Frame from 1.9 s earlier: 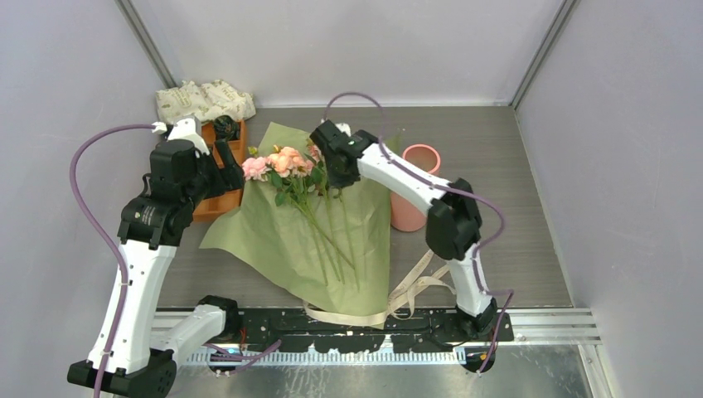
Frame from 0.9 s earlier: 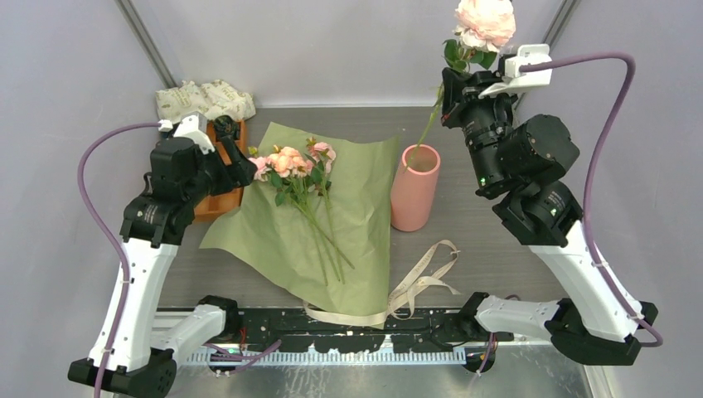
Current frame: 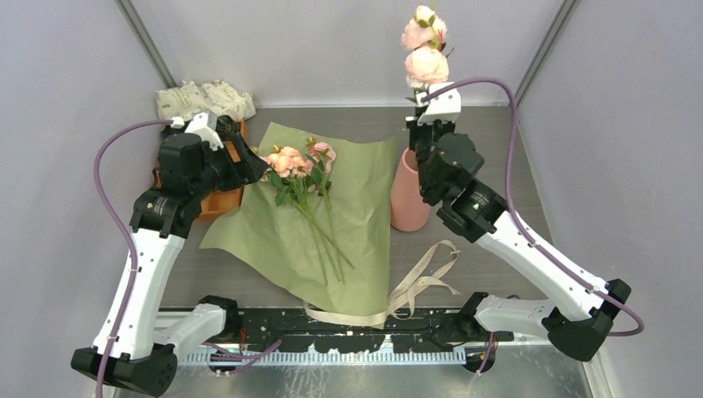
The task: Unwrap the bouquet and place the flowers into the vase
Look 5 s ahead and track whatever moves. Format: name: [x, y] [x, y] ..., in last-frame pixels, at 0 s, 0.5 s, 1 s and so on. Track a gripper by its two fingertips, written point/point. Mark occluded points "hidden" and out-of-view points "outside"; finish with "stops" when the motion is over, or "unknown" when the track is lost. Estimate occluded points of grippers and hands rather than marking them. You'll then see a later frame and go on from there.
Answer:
pale pink flower stem: [424, 97] [415, 129] [411, 142] stops
pink flower stem with two blooms and bud: [326, 209] [326, 209] [326, 209] [326, 209] [326, 209] [326, 209] [326, 209] [324, 203] [319, 169] [344, 135] [393, 115]
robot's left gripper: [240, 171]/[265, 164] [248, 170]/[272, 164] [283, 177]/[307, 173] [310, 174]/[333, 172] [319, 174]/[339, 173] [317, 174]/[333, 174] [319, 176]/[326, 176] [322, 178]/[324, 178] [309, 130]/[312, 129] [366, 116]/[368, 117] [433, 47]/[436, 51]
robot's right gripper: [424, 106]/[425, 106] [420, 133]/[446, 134] [444, 145]/[470, 147] [430, 166]/[453, 166] [435, 175]/[456, 174] [440, 178]/[459, 178] [439, 180]/[458, 180] [438, 180]/[456, 180] [444, 179]/[462, 180] [453, 183]/[471, 184] [462, 188]/[479, 188]

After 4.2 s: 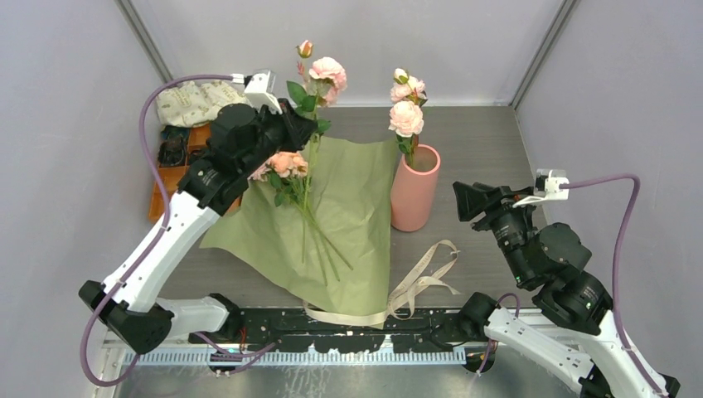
pink flower stem with two blooms and bud: [317, 145] [367, 125] [416, 106] [465, 86] [460, 107] [454, 129] [449, 147] stops
robot's left gripper: [314, 123]/[316, 123] [402, 87]/[404, 90] [458, 45]/[461, 48] [463, 83]/[467, 87] [443, 111]/[460, 125] [391, 124]/[412, 138] [281, 133]/[306, 140] [204, 158]/[228, 156] [190, 167]/[213, 164] stops
robot's right gripper: [453, 181]/[471, 181] [456, 186]/[473, 186] [463, 188]/[481, 189] [467, 189]/[485, 190] [464, 191]/[484, 191] [459, 189]/[483, 189] [394, 163]/[419, 159] [288, 216]/[305, 205] [287, 228]/[296, 222] [294, 210]/[307, 201] [289, 208]/[303, 199]

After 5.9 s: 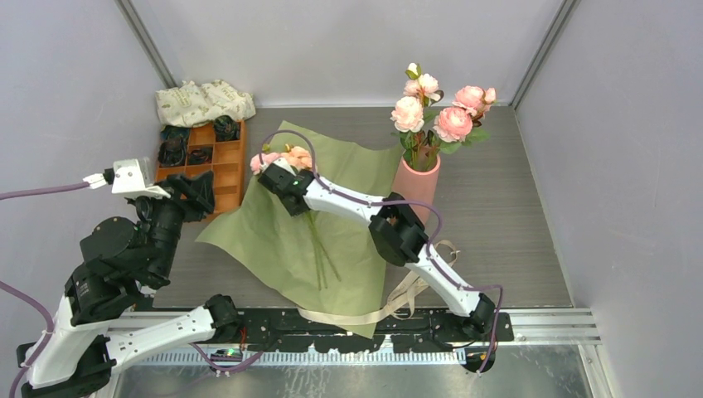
large pink peony stem: [295, 213] [313, 217] [335, 223] [351, 228] [354, 228] [346, 208] [379, 141] [436, 75] [458, 73] [448, 90] [437, 116]
peach flower stem: [302, 217] [306, 229] [309, 236] stops
robot's left gripper: [188, 172]/[212, 170] [192, 171]/[215, 169] [200, 171]/[223, 169] [202, 170]/[225, 169] [206, 170]/[229, 169] [209, 170]/[232, 169] [207, 170]/[231, 170] [226, 166]/[249, 166] [237, 165]/[260, 167] [239, 166]/[262, 167] [245, 165]/[268, 167]
robot's right gripper: [301, 208]/[303, 207] [311, 196]/[313, 194] [339, 223]/[348, 219] [335, 209]/[354, 202] [347, 204]/[358, 201] [347, 198]/[350, 197] [333, 126]/[336, 125] [423, 59]/[428, 58] [445, 40]/[450, 39] [442, 66]/[446, 65] [421, 115]/[424, 115]

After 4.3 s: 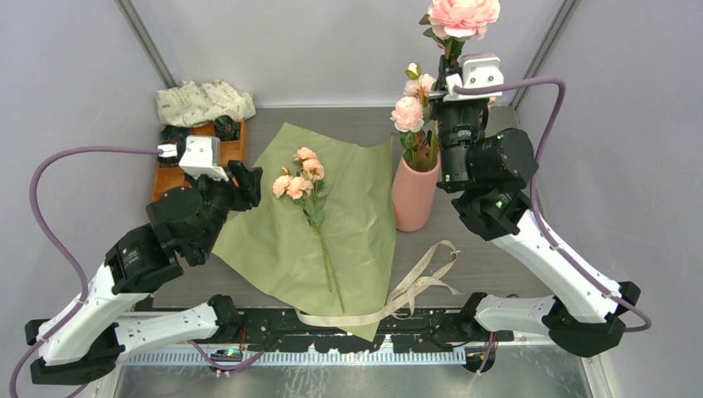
large pink peony stem: [451, 81] [441, 107] [432, 128] [428, 142] stops
peach flower stem: [309, 236] [309, 236] [309, 236] [309, 236] [309, 236] [309, 236] [309, 236] [303, 237] [294, 218] [302, 151] [342, 91]
robot's left gripper: [239, 165]/[262, 167] [241, 165]/[264, 167] [254, 166]/[279, 169] [271, 168]/[299, 172] [295, 175]/[326, 179] [293, 195]/[316, 190] [293, 211]/[310, 204] [303, 211]/[308, 209] [298, 194]/[300, 193] [306, 139]/[308, 139] [367, 78]/[371, 80]
robot's right gripper: [446, 55]/[450, 54] [423, 99]/[427, 98] [421, 133]/[428, 133] [420, 142]/[448, 143] [430, 159]/[459, 157] [420, 172]/[445, 168] [402, 188]/[426, 184] [401, 190]/[423, 187] [400, 192]/[423, 189] [420, 196]/[448, 192] [441, 205]/[469, 202]

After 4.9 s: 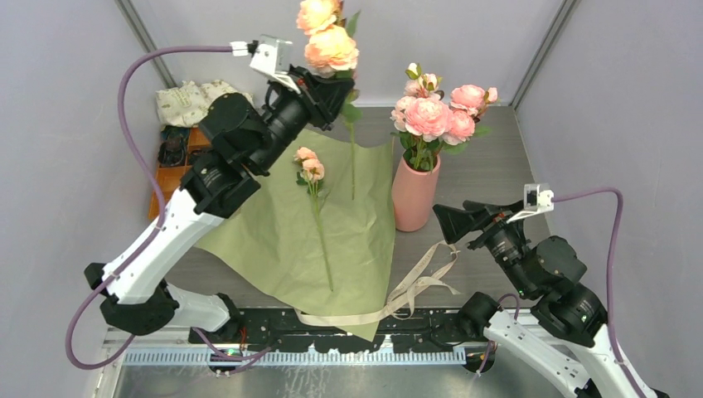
large pink peony stem: [424, 145] [425, 146] [427, 146] [431, 148] [438, 151] [441, 152] [446, 152] [450, 152] stops
peach flower stem: [335, 92] [363, 89] [391, 85] [397, 103] [394, 131] [397, 143] [394, 149] [391, 155] stops
robot's left gripper: [349, 78]/[352, 79] [390, 52]/[393, 55] [406, 61]/[409, 64] [408, 114]/[411, 116] [407, 124]/[410, 126] [402, 146]/[415, 153] [376, 154]/[394, 163] [286, 155]/[308, 160] [213, 173]/[236, 173] [169, 188]/[191, 182] [176, 190]/[199, 184]
robot's right gripper: [434, 203]/[462, 200] [452, 207]/[481, 205] [460, 210]/[489, 208] [460, 210]/[489, 208] [460, 210]/[489, 208] [455, 210]/[485, 208] [444, 205]/[476, 204] [401, 195]/[432, 189] [268, 245]/[299, 216] [278, 223]/[305, 209] [302, 202]/[324, 197]

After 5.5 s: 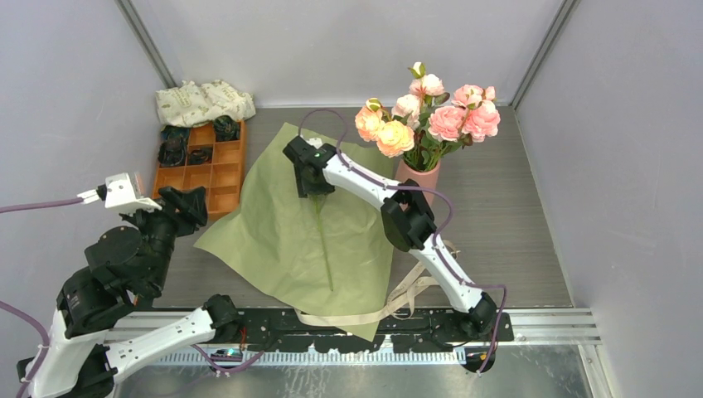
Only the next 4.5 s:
peach flower stem: [313, 218] [304, 213] [295, 208] [323, 177] [407, 114] [395, 115] [347, 127] [363, 116] [401, 98] [439, 80]
robot's left gripper: [181, 191]/[204, 186] [182, 191]/[205, 186] [181, 191]/[204, 186] [184, 192]/[206, 187] [206, 187]/[229, 183] [220, 186]/[243, 183] [226, 186]/[249, 184] [227, 187]/[251, 185] [235, 184]/[259, 183] [237, 183]/[260, 182]
robot's right gripper: [307, 196]/[324, 193] [313, 198]/[315, 198] [302, 197]/[304, 196] [302, 170]/[304, 169] [399, 122]/[402, 121] [390, 127]/[393, 126] [330, 143]/[332, 142] [412, 93]/[415, 93] [420, 76]/[423, 75] [434, 54]/[438, 54]

